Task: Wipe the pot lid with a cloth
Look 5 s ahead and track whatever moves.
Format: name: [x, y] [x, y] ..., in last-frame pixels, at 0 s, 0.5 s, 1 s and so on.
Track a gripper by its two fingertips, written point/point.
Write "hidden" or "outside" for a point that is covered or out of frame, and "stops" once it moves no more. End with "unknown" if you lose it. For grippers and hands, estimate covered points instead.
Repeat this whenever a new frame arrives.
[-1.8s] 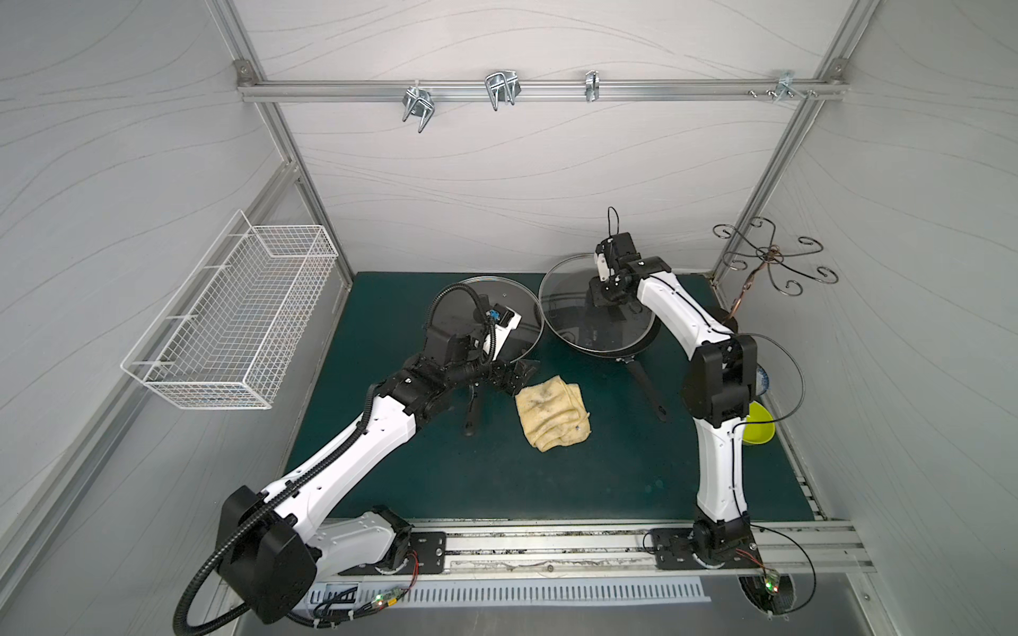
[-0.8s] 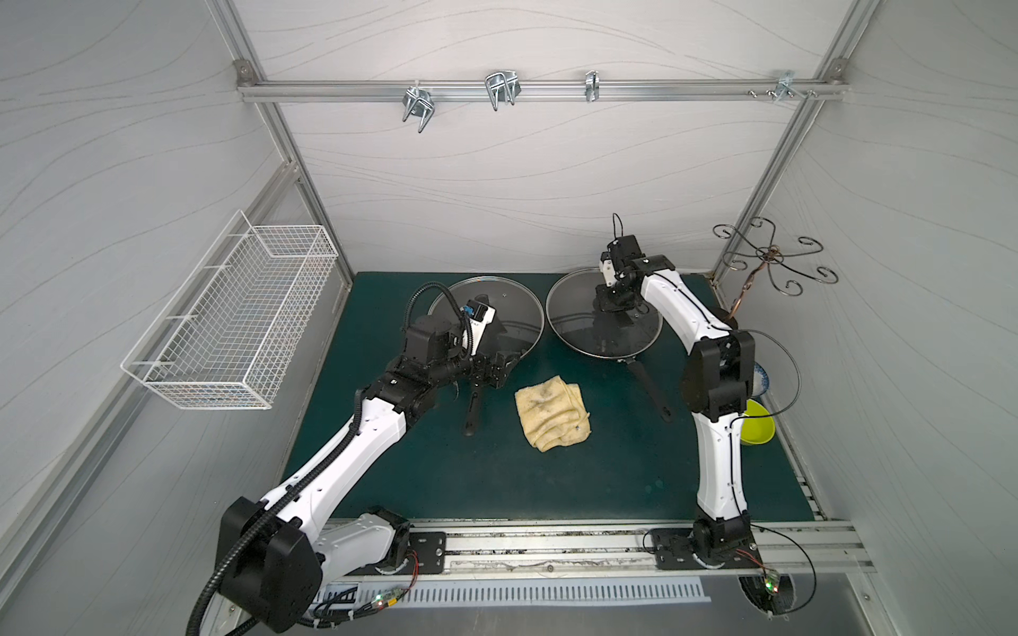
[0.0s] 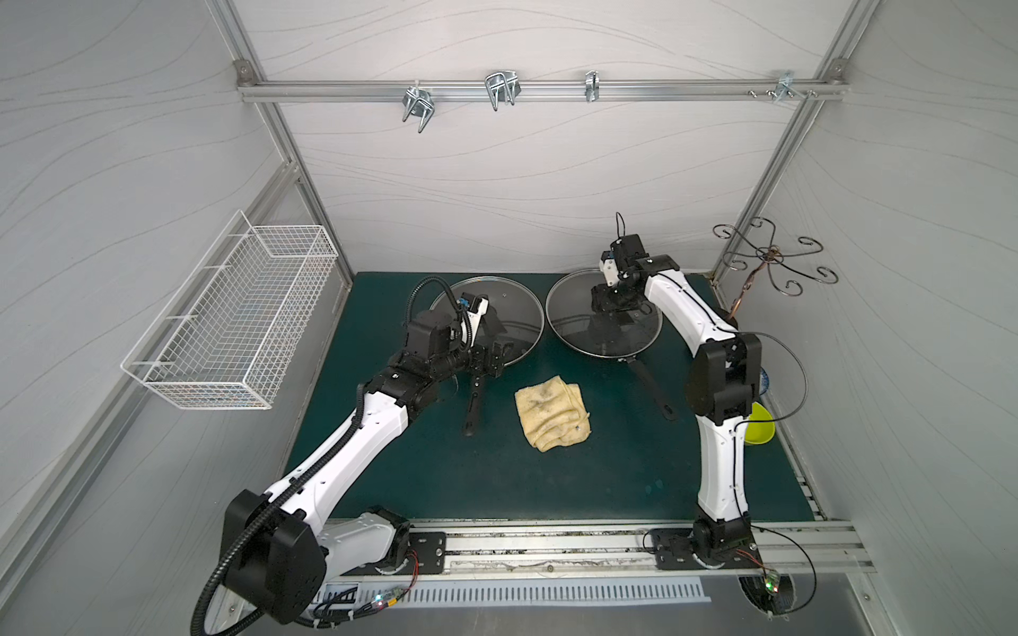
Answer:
glass pot lid: [487, 321] [487, 321] [487, 321] [487, 321] [487, 321] [487, 321] [487, 321] [486, 308] [484, 298] [474, 316] [458, 327]
robot's left gripper: [477, 330]/[512, 345] [457, 318]/[497, 321] [450, 306]/[487, 298] [463, 305]/[492, 299] [474, 311]/[491, 307] [476, 315]/[492, 311] [479, 314]/[490, 311] [478, 312]/[489, 310] [473, 285]/[484, 282] [461, 312]/[474, 309] [442, 323]/[453, 319]
robot's right gripper: [594, 307]/[617, 305] [597, 298]/[631, 293] [560, 337]/[592, 318] [564, 344]/[596, 322] [565, 345]/[597, 322] [565, 346]/[597, 324] [564, 342]/[595, 318] [562, 344]/[593, 321] [563, 349]/[593, 328] [552, 385]/[578, 361] [546, 420]/[566, 393]

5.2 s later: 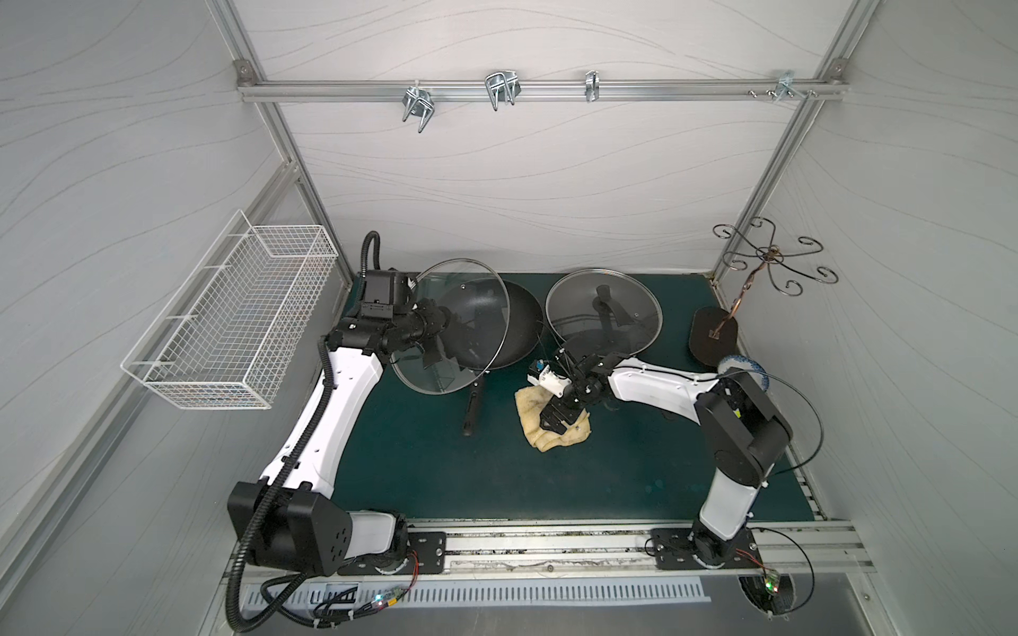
glass pot lid: [450, 326] [449, 324] [450, 323] [486, 301] [522, 279] [540, 271] [547, 272] [550, 274] [550, 277] [549, 269] [548, 262]
yellow cloth: [552, 413] [549, 412] [552, 410] [556, 367] [560, 324] [560, 302] [556, 294] [561, 279] [569, 259] [564, 270] [559, 281]
robot's left gripper: [432, 323]/[443, 316] [430, 322]/[440, 315] [433, 321]/[443, 314] [457, 317]/[465, 309] [495, 275]/[497, 265] [535, 277]/[535, 266] [536, 271]/[535, 261] [537, 285]/[537, 275] [538, 284]/[538, 274] [538, 256]/[536, 246] [537, 256]/[535, 246]
robot's right gripper: [543, 427]/[562, 400] [543, 420]/[558, 398] [557, 412]/[558, 411] [570, 366]/[571, 365] [571, 309]/[572, 309] [562, 312]/[563, 312] [545, 309]/[546, 308] [556, 247]/[556, 247] [563, 258]/[564, 258] [560, 299]/[561, 299] [546, 306]/[547, 306]

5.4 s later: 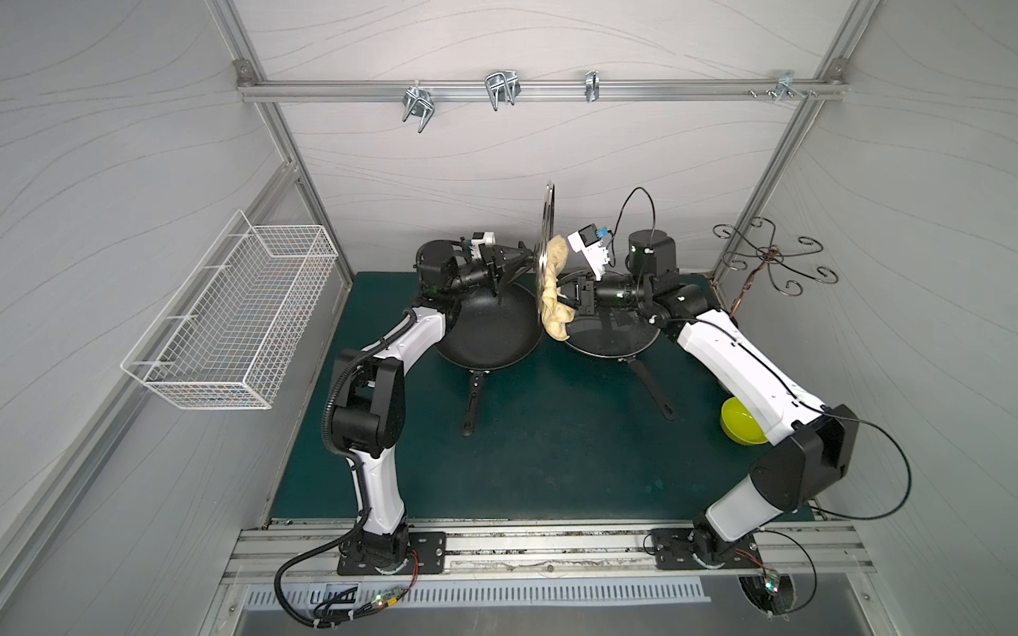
glass pot lid: [547, 256] [545, 267] [545, 263] [541, 249] [530, 243] [528, 254] [534, 267] [535, 264] [533, 252] [529, 252] [525, 256]
yellow cloth: [555, 289] [561, 254] [562, 252] [556, 274] [546, 280] [542, 256] [550, 243] [551, 255] [546, 284] [540, 284] [534, 271]
robot's left gripper: [533, 263]/[532, 253] [534, 280]/[534, 270] [534, 273]/[533, 264] [529, 257]/[528, 247] [518, 250]/[515, 240] [517, 261]/[516, 251] [521, 276]/[520, 267] [526, 270]/[524, 261] [523, 261]/[521, 252] [512, 252]/[509, 243] [513, 265]/[512, 256]
robot's right gripper: [543, 291]/[544, 291] [549, 243]/[550, 243] [554, 248]/[556, 248] [543, 280]/[544, 280] [530, 288]/[530, 288] [529, 257]/[530, 257] [534, 238]/[535, 238] [543, 250]/[544, 250] [537, 286]/[538, 285] [522, 301]/[523, 300] [519, 274]/[520, 274]

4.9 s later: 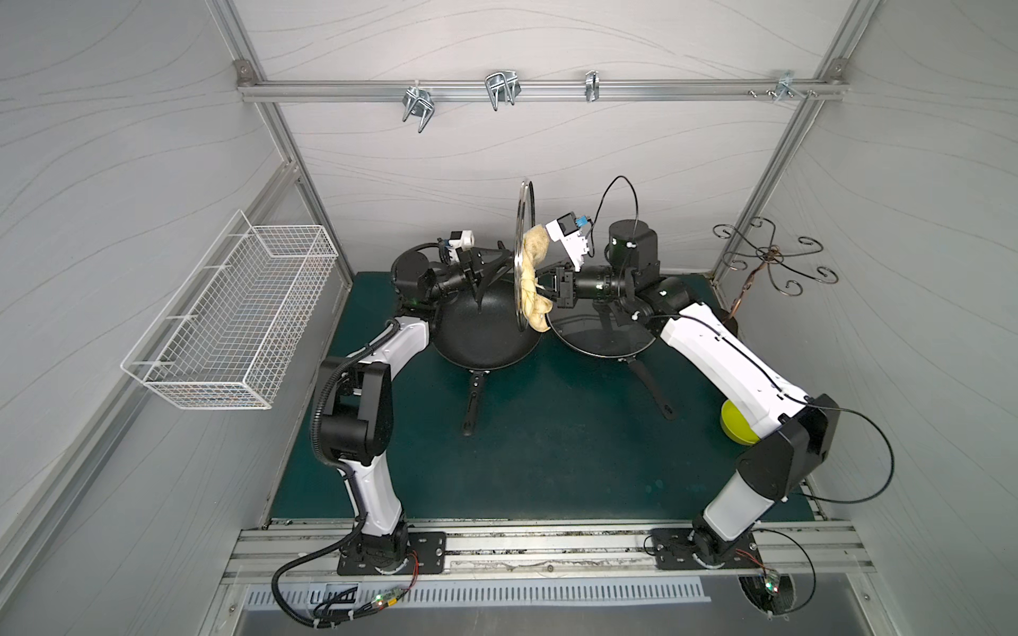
glass pot lid: [525, 254] [531, 265] [537, 265] [540, 254] [539, 253] [533, 267] [520, 289] [513, 304] [515, 300] [526, 314] [538, 332]
yellow cloth: [534, 278] [546, 246] [556, 249] [554, 277] [550, 292] [571, 282] [593, 275] [572, 288] [554, 303] [564, 283] [542, 283]
robot's left gripper: [513, 262]/[511, 254] [517, 272]/[516, 263] [529, 276]/[527, 268] [527, 260]/[525, 251] [526, 257]/[525, 248] [521, 272]/[522, 264] [496, 283]/[504, 280] [500, 300]/[511, 300] [501, 294]/[513, 294] [511, 306]/[520, 315] [526, 324]/[527, 338]
robot's right gripper: [519, 282]/[520, 282] [528, 240]/[529, 240] [548, 238]/[549, 237] [543, 289]/[544, 288] [534, 295]/[534, 295] [553, 280]/[554, 280] [607, 274]/[608, 274] [564, 295]/[565, 294] [553, 306]/[554, 305] [574, 281]/[575, 280] [535, 288]/[537, 286]

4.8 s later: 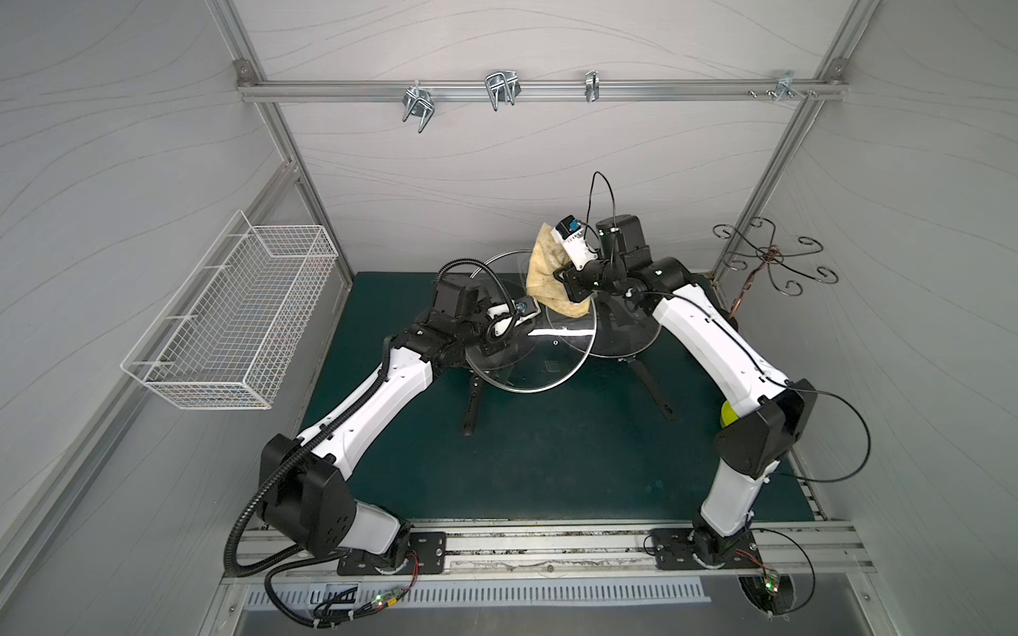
glass pot lid: [531, 321] [547, 348] [547, 339] [527, 301] [517, 275] [519, 278] [528, 301] [542, 325] [552, 343] [541, 307] [523, 296]
yellow cloth: [555, 273] [522, 297] [538, 289] [568, 301] [555, 325] [554, 322] [566, 289] [554, 283] [533, 293] [579, 293] [557, 329]
robot's left gripper: [518, 314]/[523, 327] [540, 340]/[537, 353] [538, 333]/[538, 346] [517, 300]/[527, 309] [504, 277]/[517, 277] [504, 282]/[517, 282] [521, 297]/[530, 307] [536, 342]/[535, 355] [544, 336]/[546, 349] [531, 305]/[540, 315] [509, 298]/[522, 297]
robot's right gripper: [554, 276]/[556, 274] [519, 303]/[521, 302] [539, 290]/[540, 289] [576, 303]/[577, 302] [547, 330]/[549, 329] [550, 325]/[551, 323] [580, 285]/[581, 284] [530, 294]/[531, 293] [535, 293]/[536, 291] [578, 294]/[579, 293] [555, 331]/[557, 329]

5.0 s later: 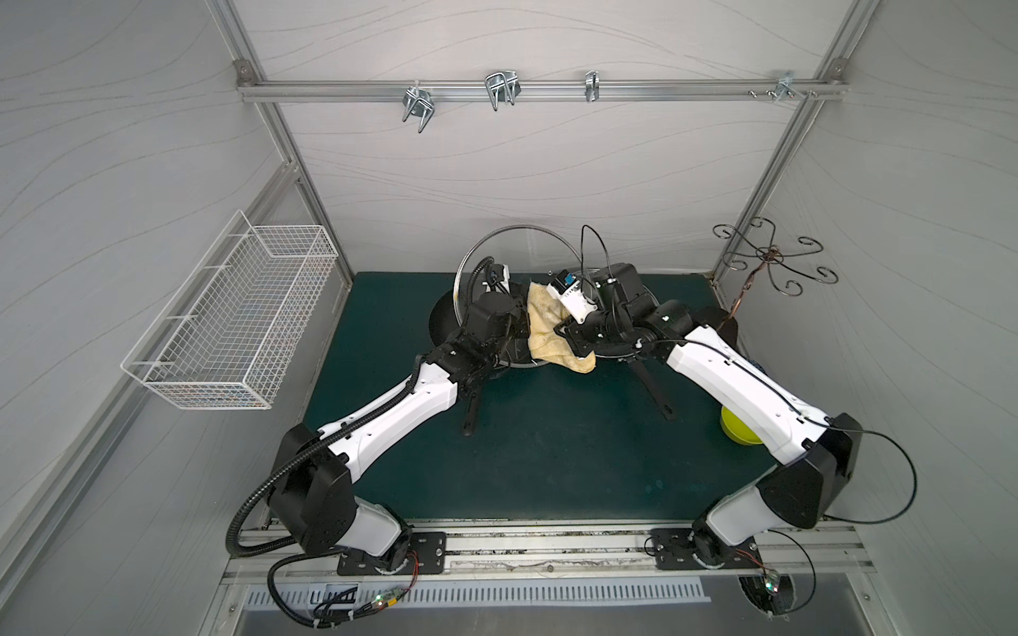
glass pot lid: [523, 296] [520, 293] [523, 295] [540, 317] [544, 330] [548, 316] [538, 301] [538, 295] [544, 296] [553, 320] [555, 329]
yellow cloth: [557, 329] [550, 334] [586, 291] [561, 273] [533, 281] [570, 285] [556, 321] [566, 317] [591, 286] [552, 282] [533, 286]
robot's left gripper: [509, 298]/[522, 297] [505, 295]/[517, 293] [515, 295]/[526, 302] [534, 321]/[539, 334] [537, 327]/[541, 340] [537, 311]/[546, 322] [519, 296]/[532, 298] [517, 294]/[530, 294] [533, 294]/[544, 303] [544, 319]/[547, 332] [543, 323]/[546, 336]
robot's right gripper: [555, 331]/[557, 330] [550, 333]/[552, 332] [592, 290]/[594, 290] [561, 270]/[562, 269] [530, 279]/[531, 278] [581, 282]/[583, 281] [562, 326]/[564, 324] [552, 331]/[553, 330] [596, 286]/[598, 285] [553, 277]/[554, 276] [544, 281]/[545, 279]

